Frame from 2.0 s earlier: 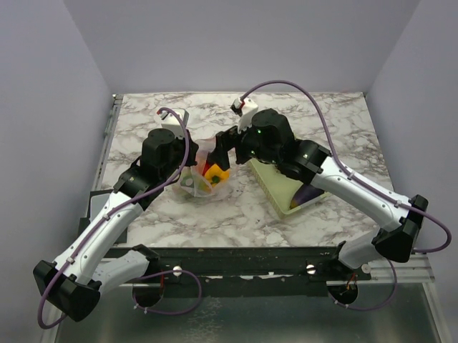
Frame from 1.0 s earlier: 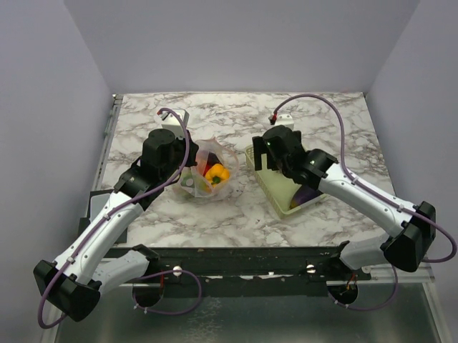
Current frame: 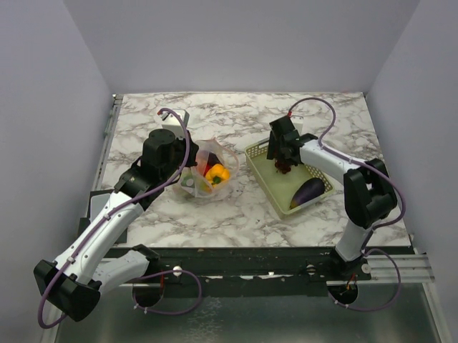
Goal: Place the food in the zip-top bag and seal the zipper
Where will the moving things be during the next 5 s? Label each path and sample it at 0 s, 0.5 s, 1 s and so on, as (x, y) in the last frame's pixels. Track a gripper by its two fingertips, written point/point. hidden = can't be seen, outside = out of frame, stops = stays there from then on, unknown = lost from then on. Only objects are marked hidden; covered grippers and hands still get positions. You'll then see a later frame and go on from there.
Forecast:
bunch of red grapes: (283, 159) (283, 158) (282, 157) (283, 156) (287, 151) (281, 143) (260, 147) (231, 158) (217, 158) (217, 157) (212, 163)
yellow bell pepper: (217, 174) (217, 174) (217, 174) (217, 174) (217, 174) (217, 174) (217, 174) (217, 174) (217, 175) (215, 176) (206, 181)
robot's right gripper: (274, 156)/(295, 159) (277, 154)/(294, 157) (286, 154)/(286, 154) (289, 152)/(289, 152) (293, 151)/(293, 151) (288, 142)/(289, 142) (269, 144)/(270, 144) (237, 159)/(238, 159) (222, 156)/(223, 155) (221, 157)/(221, 157) (214, 165)/(215, 165)

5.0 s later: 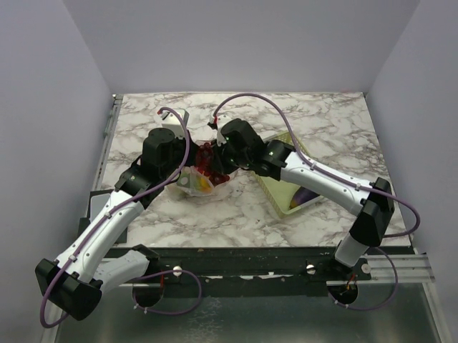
clear zip-top bag: (202, 172) (199, 172) (198, 171) (200, 173) (199, 173) (198, 173) (197, 173) (196, 173) (199, 171) (209, 167) (229, 174)
bunch of red grapes: (211, 163) (208, 166) (205, 169) (207, 172) (206, 172) (206, 172) (205, 172) (205, 172) (205, 171) (214, 163) (216, 165)
yellow bell pepper: (205, 182) (200, 181) (195, 179) (197, 181) (197, 181) (196, 181) (195, 181) (194, 181) (195, 180) (212, 175) (232, 177)
robot's right gripper: (214, 166)/(214, 166) (205, 167)/(205, 167) (200, 169)/(207, 167) (204, 162)/(215, 158) (216, 164)/(228, 161) (224, 178)/(236, 176) (219, 179)/(230, 179) (221, 182)/(228, 182) (225, 178)/(225, 178) (229, 163)/(229, 163) (238, 152)/(238, 152)

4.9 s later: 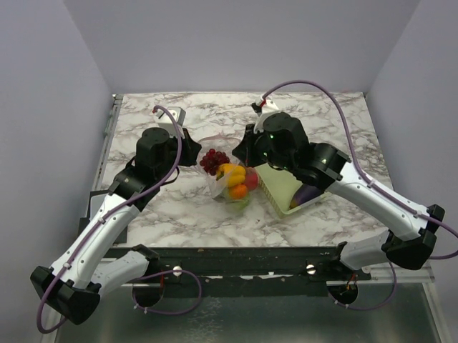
clear zip-top bag: (228, 172) (232, 182) (231, 182) (230, 185) (231, 184) (232, 184) (227, 175) (209, 153) (204, 171) (205, 170) (208, 173)
bunch of red grapes: (215, 161) (223, 179) (224, 178) (222, 179) (225, 177) (225, 177) (219, 168) (201, 148) (206, 161) (209, 161) (210, 163)
yellow bell pepper: (231, 174) (238, 186) (236, 184) (224, 184) (229, 184) (230, 184) (226, 176) (215, 159) (214, 174) (217, 174) (218, 176)
robot's left gripper: (201, 145)/(201, 145) (203, 150)/(203, 150) (201, 139)/(201, 139) (203, 150)/(203, 150) (194, 144)/(207, 145) (196, 151)/(206, 152) (203, 150)/(203, 150) (193, 122)/(193, 122) (201, 150)/(201, 150) (209, 149)/(209, 149) (208, 151)/(208, 151)
robot's right gripper: (234, 151)/(234, 151) (242, 165)/(242, 165) (243, 160)/(243, 160) (243, 163)/(243, 163) (244, 160)/(244, 160) (245, 159)/(245, 159) (244, 157)/(244, 157) (230, 143)/(230, 143) (236, 176)/(236, 176) (237, 164)/(250, 163) (265, 159)/(288, 158)

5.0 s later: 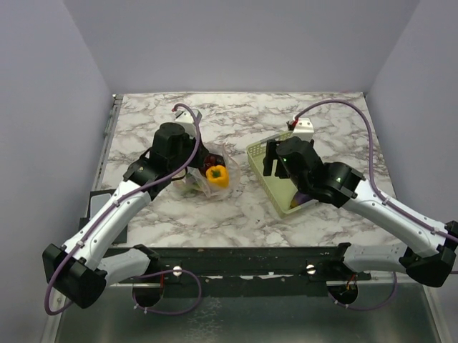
purple eggplant: (308, 192) (308, 192) (308, 192) (307, 192) (302, 193) (298, 186) (294, 170) (282, 160) (255, 164) (232, 171) (223, 180)
robot's right gripper: (266, 159)/(289, 159) (292, 161)/(316, 167) (299, 172)/(324, 181) (300, 175)/(323, 185) (298, 181)/(319, 190) (295, 182)/(313, 189) (295, 153)/(313, 161) (280, 140)/(298, 146) (250, 138)/(267, 138) (218, 159)/(234, 153) (211, 171)/(227, 165)

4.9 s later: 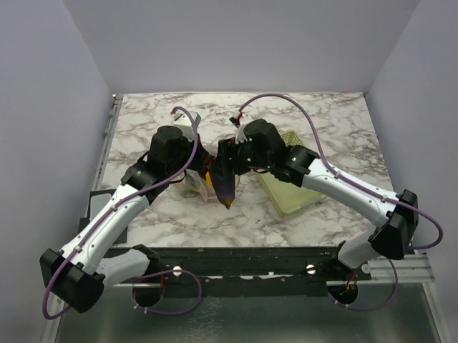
purple eggplant: (223, 180) (218, 177) (213, 175) (214, 176) (213, 178) (212, 179) (211, 176) (209, 171) (210, 173) (211, 175) (213, 183)
robot's left gripper: (209, 153)/(209, 153) (208, 153)/(208, 153) (208, 153)/(208, 153) (209, 153)/(209, 153) (209, 153)/(209, 153) (209, 154)/(209, 154) (209, 154)/(209, 154) (210, 154)/(210, 154) (209, 153)/(209, 153) (210, 154)/(210, 154) (217, 165)/(217, 165)
robot's right gripper: (211, 170)/(227, 164) (206, 164)/(225, 160) (206, 163)/(228, 158) (210, 174)/(229, 169) (209, 184)/(225, 182) (210, 187)/(222, 186) (209, 180)/(221, 180) (204, 172)/(216, 174) (203, 170)/(219, 173) (218, 163)/(237, 162) (239, 173)/(255, 158)

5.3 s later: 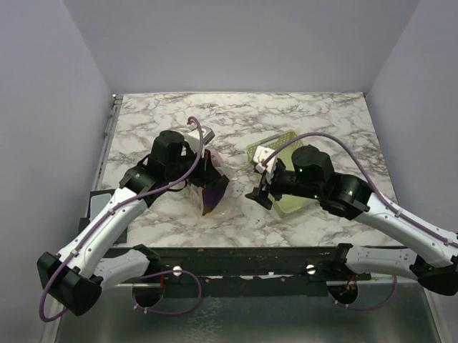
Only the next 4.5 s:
clear zip-top bag: (212, 186) (212, 191) (212, 196) (212, 199) (215, 203) (218, 207) (223, 218) (226, 226) (227, 223) (227, 221)
bunch of red grapes: hidden hidden hidden hidden hidden (233, 215) (239, 219) (245, 220) (245, 216) (245, 213)
purple eggplant: (214, 194) (212, 200) (210, 207) (209, 210) (211, 202) (213, 195) (214, 205) (212, 216) stops
yellow bell pepper: hidden hidden hidden hidden hidden (207, 221) (214, 231) (223, 242) (226, 239) (227, 235)
robot's left gripper: (222, 176)/(222, 176) (221, 188)/(221, 188) (223, 192)/(223, 192) (222, 193)/(222, 193) (206, 175)/(219, 185) (201, 158)/(217, 179) (224, 167)/(229, 196) (241, 189)/(238, 214) (236, 192)/(236, 213) (233, 187)/(236, 201)
robot's right gripper: (245, 194)/(253, 171) (240, 207)/(240, 185) (229, 205)/(229, 191) (230, 197)/(230, 197) (231, 185)/(231, 185) (233, 192)/(233, 192) (238, 199)/(238, 198) (241, 200)/(241, 200) (239, 193)/(239, 193) (237, 186)/(237, 186)

